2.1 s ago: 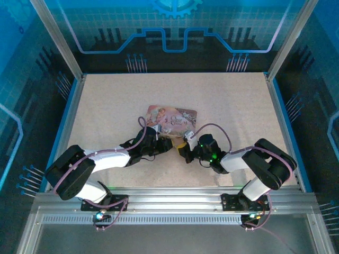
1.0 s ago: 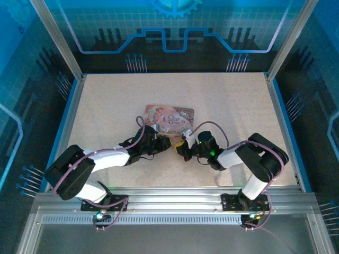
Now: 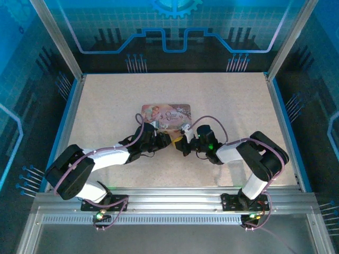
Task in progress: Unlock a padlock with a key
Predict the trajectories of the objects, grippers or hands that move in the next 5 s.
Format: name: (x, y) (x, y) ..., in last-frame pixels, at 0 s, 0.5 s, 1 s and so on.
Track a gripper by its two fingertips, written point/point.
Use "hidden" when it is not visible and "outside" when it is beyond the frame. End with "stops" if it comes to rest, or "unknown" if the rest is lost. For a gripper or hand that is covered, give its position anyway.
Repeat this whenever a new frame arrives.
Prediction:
robot's right gripper: (174, 140)/(174, 140) (177, 142)/(177, 142) (178, 144)/(178, 144) (178, 146)/(178, 145) (178, 148)/(178, 148) (177, 148)/(177, 148) (176, 148)/(176, 148) (175, 147)/(175, 147) stops

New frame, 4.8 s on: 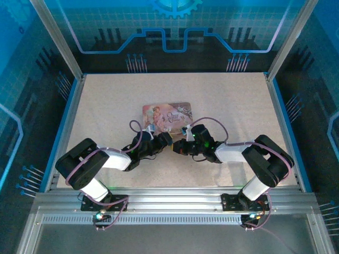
robot's right gripper: (172, 146)/(173, 146) (173, 145)/(173, 145) (173, 144)/(176, 145) (180, 141)/(187, 140) (181, 153)/(191, 142) (179, 153)/(186, 144) (177, 149)/(181, 144) (178, 148)/(180, 145) (177, 146)/(179, 144) (178, 145)/(179, 144) (178, 142)/(178, 142)

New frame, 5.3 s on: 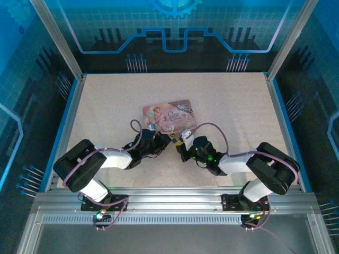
robot's left gripper: (171, 137)/(171, 137) (172, 136)/(172, 136) (174, 138)/(175, 137) (165, 139)/(168, 135) (165, 144)/(170, 139) (168, 140)/(173, 136) (170, 140)/(174, 136) (172, 139)/(175, 136) (174, 137)/(174, 136) stops

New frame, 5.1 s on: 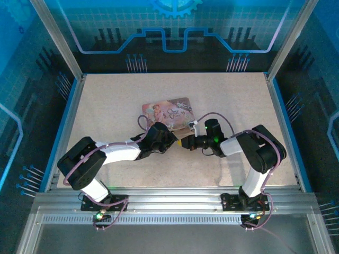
robot's left gripper: (174, 137)/(174, 136) (174, 137)/(174, 137) (173, 137)/(174, 137) (173, 138)/(173, 137) (173, 138)/(173, 137) (173, 138)/(173, 137) (173, 138)/(173, 137) (173, 137)/(173, 137) (173, 137)/(173, 137) (172, 136)/(172, 136) (167, 141)/(171, 136)
robot's right gripper: (179, 141)/(179, 141) (179, 141)/(180, 141) (182, 138)/(187, 137) (179, 149)/(187, 142) (179, 148)/(186, 141) (178, 146)/(182, 141) (178, 144)/(180, 141) (179, 141)/(179, 141) stops

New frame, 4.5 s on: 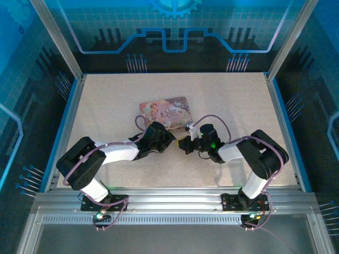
small blue padlock: (173, 138) (174, 137) (173, 136) (166, 138) (165, 136) (168, 135) (169, 135) stops
small silver key: (176, 140) (176, 140) (176, 140) (164, 142) (162, 139) (166, 138) (167, 138) stops
robot's left gripper: (172, 136)/(172, 136) (167, 141)/(171, 136) (154, 137)/(161, 129) (130, 130)/(140, 120) (135, 123)/(145, 115) (139, 125)/(146, 120) (142, 129)/(149, 124) stops
robot's right gripper: (178, 140)/(178, 140) (178, 140)/(178, 140) (178, 139)/(178, 139) (178, 139)/(180, 139) (177, 133)/(183, 133) (175, 126)/(181, 125) (177, 128)/(184, 127) (174, 132)/(180, 131) (170, 133)/(175, 132) stops

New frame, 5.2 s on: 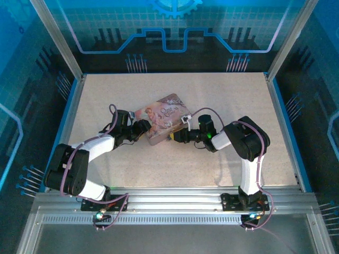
small blue padlock: (169, 137) (171, 138) (173, 138) (175, 138) (176, 138) (179, 136) (187, 137) (196, 139) (202, 146) (205, 157) (208, 165)
small silver key: (168, 140) (169, 141) (172, 141) (173, 141) (173, 142) (175, 140) (184, 141) (194, 143) (201, 151) (205, 161) (208, 170)
robot's left gripper: (143, 131)/(150, 125) (143, 131)/(150, 125) (145, 131)/(152, 126) (147, 133)/(154, 128) (148, 133)/(154, 128) (148, 133)/(155, 128) (148, 135)/(156, 130) (135, 131)/(149, 123) (126, 129)/(140, 121) stops
robot's right gripper: (171, 134)/(173, 133) (173, 133)/(174, 133) (176, 133)/(176, 133) (178, 133)/(178, 133) (179, 134)/(179, 134) (183, 132)/(183, 132) (185, 128)/(185, 128) (197, 132)/(197, 132) (210, 149)/(210, 149) (211, 160)/(212, 160) (208, 160)/(209, 160)

